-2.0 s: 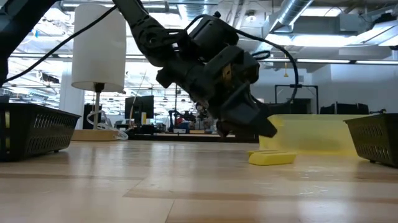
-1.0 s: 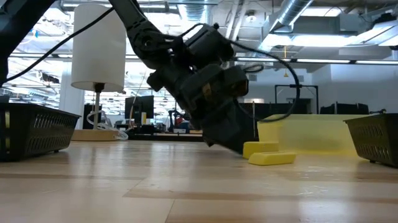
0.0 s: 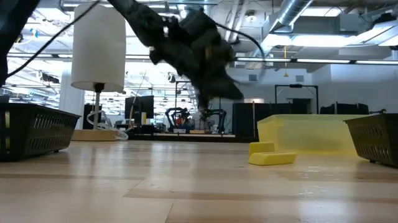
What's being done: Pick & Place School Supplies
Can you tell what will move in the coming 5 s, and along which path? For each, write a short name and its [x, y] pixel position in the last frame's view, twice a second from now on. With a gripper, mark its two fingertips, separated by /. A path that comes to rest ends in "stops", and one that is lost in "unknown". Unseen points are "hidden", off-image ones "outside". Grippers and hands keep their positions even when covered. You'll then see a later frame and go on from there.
yellow eraser: [262, 151] [262, 151] [262, 151] [262, 151] [262, 151] [262, 151] [262, 150] [263, 150] [262, 151] [259, 148] [237, 137]
robot's left gripper: [243, 99]/[243, 99] outside outside outside outside outside outside outside outside outside outside
robot's right gripper: outside outside outside [270, 74]/[262, 79] [265, 105]/[253, 109] [262, 127]/[250, 130] [259, 131]/[247, 134] [275, 140]/[261, 144] [266, 139]/[253, 143] [268, 162]/[256, 165] [248, 154]/[246, 155]

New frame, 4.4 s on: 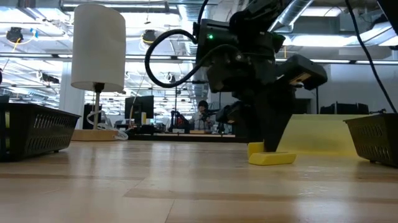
yellow eraser: [264, 151] [241, 139] [260, 98] [297, 50] hidden hidden hidden hidden hidden hidden hidden
robot's left gripper: outside outside outside outside outside outside outside outside [209, 33]/[209, 33] [233, 68]/[233, 67] [263, 105]/[263, 105]
robot's right gripper: [272, 160]/[259, 164] [254, 160]/[252, 160] [232, 95]/[231, 97] [315, 49]/[313, 52] outside outside outside outside outside outside outside

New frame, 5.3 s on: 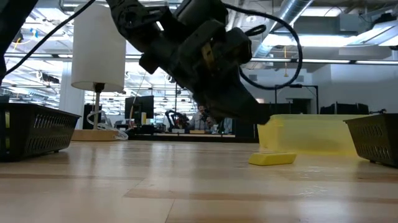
yellow eraser: [272, 159] [272, 159] [272, 159] [279, 159] [279, 159] [280, 159] [281, 158] [321, 167] stops
robot's left gripper: [267, 120]/[267, 120] [267, 130]/[267, 130] [268, 134]/[268, 134] [277, 152]/[277, 152] [275, 151]/[275, 151] [269, 175]/[269, 175] [264, 178]/[264, 178] [257, 178]/[257, 178] [295, 108]/[295, 108] [313, 108]/[313, 108] [324, 137]/[324, 137]

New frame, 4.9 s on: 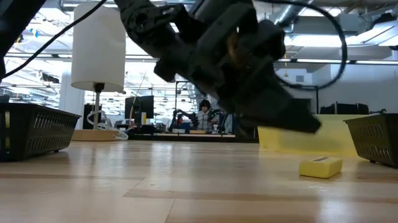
robot's left gripper: [316, 124]/[316, 124] [332, 167]/[332, 167] [309, 159]/[309, 159] [289, 179]/[289, 179] [288, 171]/[288, 171] [307, 140]/[307, 140] [315, 131]/[315, 131] [317, 130]/[317, 130] [347, 65]/[347, 65] [334, 122]/[334, 122] [332, 160]/[332, 160]

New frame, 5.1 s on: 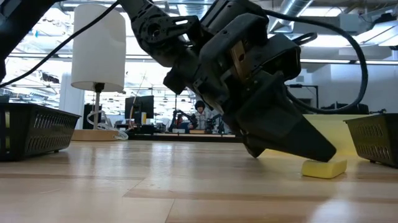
yellow eraser: [325, 168] [321, 165] [315, 160] stops
robot's left gripper: [320, 170]/[320, 170] [304, 181]/[304, 181] [287, 188]/[287, 188] [283, 180]/[283, 180] [283, 85]/[283, 85] outside outside outside stops
robot's right gripper: outside outside outside outside outside outside outside [295, 58]/[273, 72] [320, 121]/[295, 129] [330, 126]/[300, 136] [323, 137]/[294, 146]

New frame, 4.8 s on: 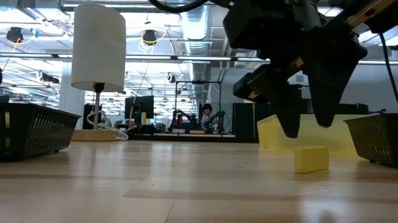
yellow eraser: [312, 159] [312, 159] [312, 159] [305, 157] [270, 111] [285, 85] [375, 90] hidden hidden hidden hidden
robot's right gripper: [324, 126]/[295, 136] [324, 146]/[297, 154] [313, 164]/[289, 169] [292, 166]/[282, 167] [252, 137]/[250, 138] [290, 74]/[288, 76] [384, 74]/[383, 76] [390, 129]/[389, 130] [383, 123]/[377, 130] outside outside

